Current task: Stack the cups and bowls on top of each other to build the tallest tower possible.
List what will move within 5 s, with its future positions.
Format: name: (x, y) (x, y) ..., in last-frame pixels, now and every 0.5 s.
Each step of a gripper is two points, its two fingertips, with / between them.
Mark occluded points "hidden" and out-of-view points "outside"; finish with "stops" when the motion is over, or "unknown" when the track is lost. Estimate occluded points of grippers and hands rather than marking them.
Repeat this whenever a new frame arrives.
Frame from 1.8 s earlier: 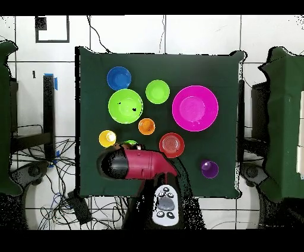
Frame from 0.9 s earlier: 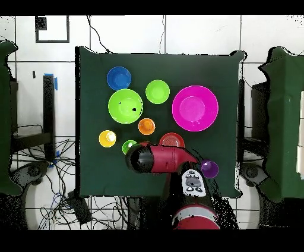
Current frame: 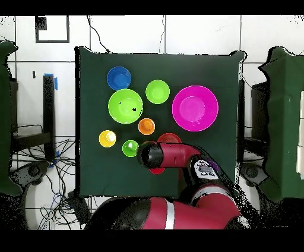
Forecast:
gripper: (149, 148)/(158, 148) (155, 147)/(163, 147) (156, 146)/(164, 146) (156, 143)/(164, 143) (157, 141)/(165, 140) (160, 138)/(163, 138) (164, 135)/(164, 135) (164, 135)/(166, 135) (160, 132)/(169, 132) stops

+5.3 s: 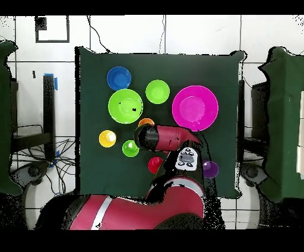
small red bowl: (171, 142) (171, 142) (171, 142) (171, 142) (171, 142) (171, 142) (175, 136) (175, 137) (174, 136) (174, 136) hidden
gripper: (160, 134)/(168, 134) (159, 135)/(168, 135) (159, 134)/(168, 134) (160, 134)/(168, 134) (160, 134)/(168, 134) (160, 134)/(168, 134) (164, 134)/(164, 134) (164, 134)/(164, 134) (164, 136)/(164, 136) (161, 138)/(161, 138) (161, 139)/(161, 139)

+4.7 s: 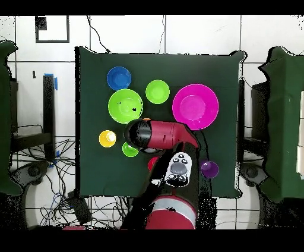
gripper: (161, 138)/(161, 138) (161, 140)/(161, 140) (162, 134)/(162, 134) (170, 116)/(170, 116) (171, 101)/(171, 101) (164, 90)/(164, 90) (159, 80)/(159, 80) (156, 73)/(156, 73) (147, 74)/(147, 74) (141, 77)/(141, 77) (143, 79)/(143, 79)

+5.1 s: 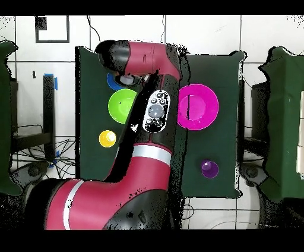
gripper: (143, 79)/(143, 79) (144, 78)/(144, 78) (145, 80)/(145, 80) (145, 81)/(145, 81) (144, 81)/(144, 81) (144, 81)/(144, 81) (145, 85)/(145, 85) (145, 88)/(145, 88) (147, 89)/(147, 89) stops

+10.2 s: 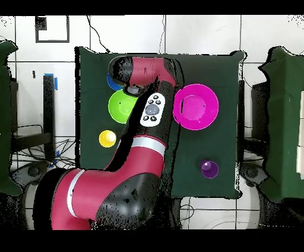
gripper: (150, 88)/(150, 88) (150, 88)/(150, 88) (150, 88)/(150, 88) (150, 88)/(150, 88) (150, 84)/(150, 84) (150, 79)/(150, 79) stops

